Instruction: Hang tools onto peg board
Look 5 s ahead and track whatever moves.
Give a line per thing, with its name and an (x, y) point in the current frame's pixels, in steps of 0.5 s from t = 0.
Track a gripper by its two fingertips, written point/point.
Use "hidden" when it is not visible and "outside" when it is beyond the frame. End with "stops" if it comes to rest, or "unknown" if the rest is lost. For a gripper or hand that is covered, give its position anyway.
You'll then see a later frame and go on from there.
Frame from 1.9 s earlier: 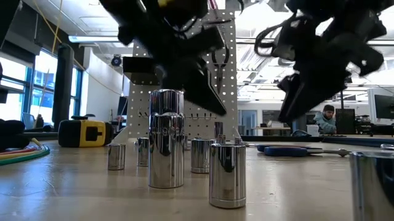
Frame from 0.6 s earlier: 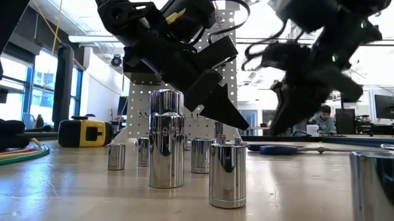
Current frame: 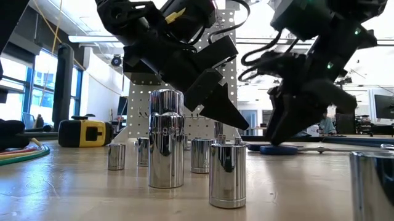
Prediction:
scissors with red and blue handles: (298, 149) (292, 149) (291, 149) (291, 149) (291, 149) (291, 149) (291, 149) (290, 148) (289, 146) (286, 147) (282, 145)
robot's left gripper: (244, 124)/(246, 126) (244, 124)/(246, 126) (236, 105)/(238, 107) (230, 112)/(231, 114) (231, 112)/(232, 114) (246, 122)/(248, 124) (247, 121)/(249, 123) (247, 121)/(249, 123) (246, 121)/(248, 123) (255, 117)/(253, 127) (258, 135)/(256, 148)
robot's right gripper: (272, 144)/(267, 140) (267, 153)/(265, 151) (257, 124)/(257, 124) (284, 126)/(282, 126) (321, 140)/(312, 135) (339, 140)/(332, 135) (330, 137)/(330, 136) (333, 150)/(332, 149) (336, 156)/(335, 155) (330, 154)/(329, 154) (326, 154)/(325, 153)

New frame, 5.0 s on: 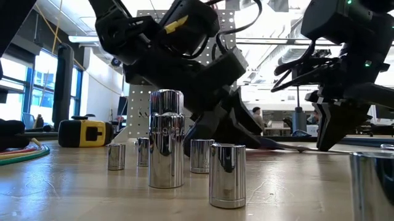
scissors with red and blue handles: (282, 145) (278, 145) (276, 144) (270, 134) (260, 104) (259, 46) (254, 35) (249, 36) (243, 43) (241, 47) (240, 49)
robot's left gripper: (258, 135)/(256, 148) (249, 138)/(246, 151) (242, 140)/(241, 143) (240, 129)/(239, 132) (240, 96)/(239, 99) (237, 35)/(236, 38) (223, 20)/(222, 23) (224, 27)/(224, 29) (222, 25)/(222, 26) (216, 33)/(215, 34) (217, 33)/(217, 33)
robot's right gripper: (326, 154)/(325, 153) (317, 152)/(316, 152) (312, 151)/(311, 151) (310, 134)/(309, 134) (291, 73)/(290, 77) (280, 45)/(279, 56) (275, 17)/(271, 28) (258, 25)/(255, 27) (230, 38)/(229, 32) (221, 50)/(220, 44) (222, 55)/(221, 54)

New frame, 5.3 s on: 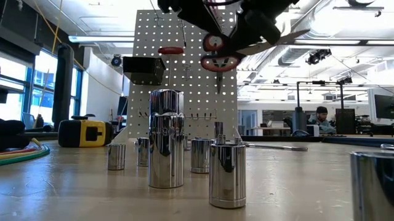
scissors with red and blue handles: (239, 50) (242, 21) hidden hidden hidden (254, 1) (231, 11) (227, 16) (227, 16) (235, 8) (221, 11)
robot's left gripper: (219, 30)/(218, 32) outside outside outside outside outside outside outside outside outside outside
robot's right gripper: (223, 55)/(223, 54) (226, 22)/(226, 22) outside outside outside outside outside outside outside outside outside

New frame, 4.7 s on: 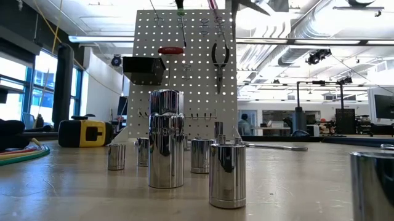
scissors with red and blue handles: (238, 5) (209, 15) (200, 14) (203, 20) (215, 16) (226, 10) (226, 15) (225, 22) (224, 23) (225, 26) (225, 30)
robot's left gripper: outside outside outside outside outside outside (186, 6)/outside (186, 6)/outside (186, 6)/outside (185, 9)/(184, 3) (185, 10)/(184, 3)
robot's right gripper: outside (211, 6)/(211, 7) (207, 4)/(207, 5) (208, 9)/(208, 10) (226, 1)/(226, 2) outside (235, 4)/(235, 5) (230, 17)/(230, 18) (232, 16)/(232, 16) (234, 12)/(234, 13) (235, 23)/(235, 24)

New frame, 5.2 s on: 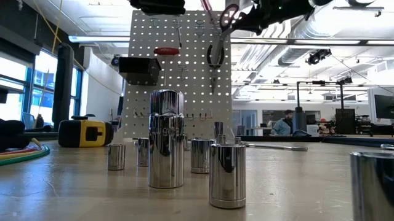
grey pegboard with tools: (179, 76) (175, 76) (174, 76) (174, 75) (174, 75) (174, 75) (174, 75) (174, 75) (174, 75) (171, 75) (169, 76)
robot's right gripper: (231, 29)/(231, 30) (232, 30)/(232, 30) (232, 24)/(232, 25) (232, 23)/(232, 24) (232, 20)/(232, 21) (233, 24)/(233, 25) (229, 33)/(229, 34) (229, 26)/(229, 27) (232, 23)/(232, 23) (232, 27)/(231, 28) (230, 27)/(230, 28)

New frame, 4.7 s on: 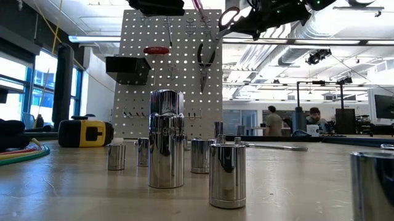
scissors with red and blue handles: (222, 33) (222, 33) (221, 34) (219, 35) (218, 37) (218, 36) (218, 33) (219, 31) (225, 24) stops
grey pegboard with tools: (169, 76) (169, 76) (167, 76) (164, 76) stops
robot's left gripper: (184, 13)/(183, 6) (184, 14)/(184, 7) (184, 13)/(184, 7) (189, 35)/(190, 32) (187, 41)/(192, 41) (186, 50)/(192, 51) (191, 68)/(197, 71) (186, 68)/(194, 71) (190, 66)/(198, 70) (189, 67)/(197, 70) (189, 63)/(197, 66)
robot's right gripper: (230, 29)/(230, 30) (230, 27)/(230, 28) (230, 27)/(230, 28) (227, 33)/(227, 34) (228, 34)/(228, 35) (228, 34)/(227, 35) (227, 30)/(227, 30) (227, 28)/(227, 29) (233, 22)/(232, 23) (238, 21)/(238, 22) (236, 17)/(236, 18)

